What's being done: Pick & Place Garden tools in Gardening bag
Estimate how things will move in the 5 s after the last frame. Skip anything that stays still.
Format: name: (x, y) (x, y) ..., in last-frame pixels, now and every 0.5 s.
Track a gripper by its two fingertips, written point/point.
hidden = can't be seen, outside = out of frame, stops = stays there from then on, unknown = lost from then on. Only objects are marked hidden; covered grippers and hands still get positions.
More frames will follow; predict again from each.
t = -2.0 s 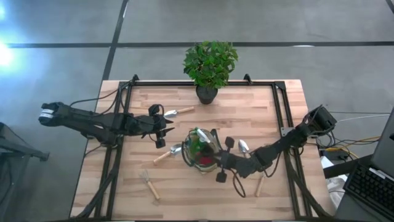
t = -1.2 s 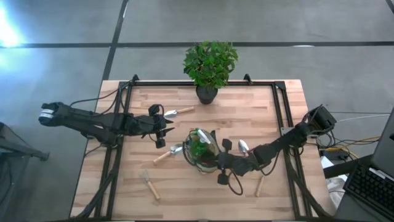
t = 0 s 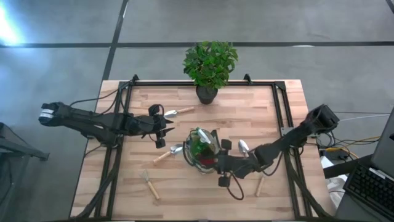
robot's left gripper: (173, 122)/(174, 127) (172, 123)/(173, 128) (166, 138)/(167, 143) (164, 139)/(165, 144) (170, 142)/(171, 147) (172, 146)/(173, 150) (173, 148)/(174, 152) (173, 150)/(174, 154) (175, 152)/(175, 153) (175, 152)/(175, 153) (176, 146)/(176, 146)
robot's right gripper: (207, 164)/(207, 158) (218, 161)/(218, 157) (230, 154)/(231, 152) (232, 150)/(233, 147) (233, 148)/(234, 145) stops

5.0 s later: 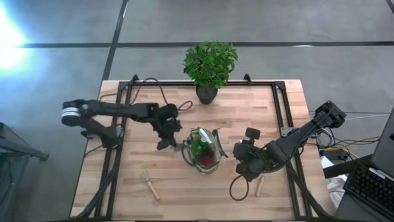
wooden-handled trowel: (170, 147) (159, 138) (166, 138) (178, 144) (178, 146) (185, 146) (188, 146) (190, 148) (191, 151) (190, 152) (188, 154)
robot's left gripper: (176, 146)/(176, 146) (164, 135)/(164, 135) (173, 133)/(173, 133) (174, 145)/(174, 145) (182, 146)/(182, 146) (188, 143)/(188, 143) (191, 144)/(191, 144) (193, 147)/(193, 147) (192, 150)/(192, 150) (193, 150)/(193, 150) (191, 154)/(191, 154)

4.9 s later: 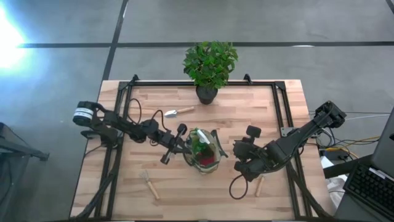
red garden item: (207, 161) (206, 161) (206, 161) (206, 161) (207, 162) (207, 162) (201, 163) stops
wooden-handled trowel: (188, 154) (188, 152) (187, 152) (188, 154) (188, 155) (187, 158) (183, 157) (181, 158) stops
robot's left gripper: (191, 154)/(191, 154) (189, 154)/(189, 154) (193, 144)/(193, 144) (187, 144)/(187, 144) (193, 156)/(193, 156) (190, 160)/(190, 160) (184, 155)/(184, 155) (179, 158)/(179, 158) (179, 159)/(179, 159) (183, 156)/(183, 157) (188, 153)/(182, 158)

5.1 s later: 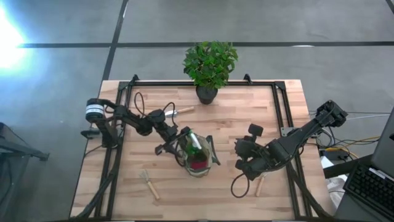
robot's left gripper: (188, 153)/(182, 158) (184, 148)/(178, 152) (185, 132)/(181, 135) (177, 120)/(177, 121) (167, 121)/(167, 121) (165, 144)/(165, 144) (165, 169)/(165, 169) (172, 169)/(172, 169) (170, 163)/(170, 163) (162, 146)/(162, 146) (157, 124)/(158, 125)
robot's right gripper: (235, 142)/(236, 139) (235, 142)/(236, 139) (236, 143)/(237, 140) (238, 142)/(239, 140) (243, 146)/(244, 144) (250, 141)/(251, 139) (248, 138)/(250, 136) (248, 138)/(250, 136) (249, 139)/(250, 137) (253, 150)/(254, 148) (251, 153)/(253, 152)

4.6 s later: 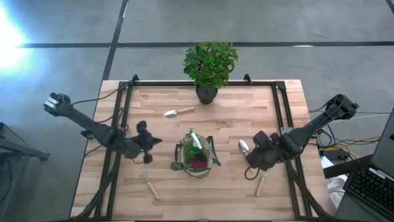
narrow wooden-handled trowel: (246, 155) (246, 155) (246, 155) (246, 155) (246, 155) (246, 154) (246, 151) (242, 145) (237, 141) (234, 142) (230, 149)
robot's left gripper: (162, 141)/(162, 141) (156, 123)/(157, 124) stops
robot's right gripper: (253, 151)/(255, 150) (251, 153)/(253, 152) (248, 156)/(254, 152) (244, 157)/(249, 154) (244, 157)/(249, 154) (246, 153)/(249, 152) (247, 151)/(248, 151) (239, 145)/(240, 144) (236, 143)/(237, 142) (234, 144)/(235, 142) (231, 150)/(232, 148)

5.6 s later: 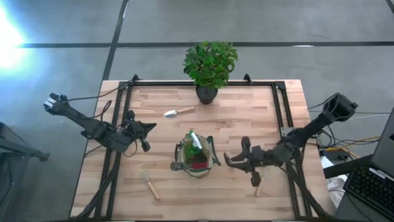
wooden-handled trowel: (177, 164) (177, 164) (177, 164) (176, 164) (177, 163) (181, 161) (182, 161) (181, 158) stops
narrow wooden-handled trowel: (228, 161) (218, 165) (206, 168) (195, 168) (190, 168) (191, 170) (192, 170) (191, 167) stops
robot's right gripper: (228, 164)/(228, 162) (218, 173)/(218, 171) (207, 174)/(207, 171) (195, 171)/(195, 169) (192, 171)/(192, 169) (194, 175)/(194, 173) (194, 175)/(194, 173) (195, 176)/(195, 166) (195, 177)/(195, 168) (198, 175)/(198, 166) (214, 165)/(214, 156)

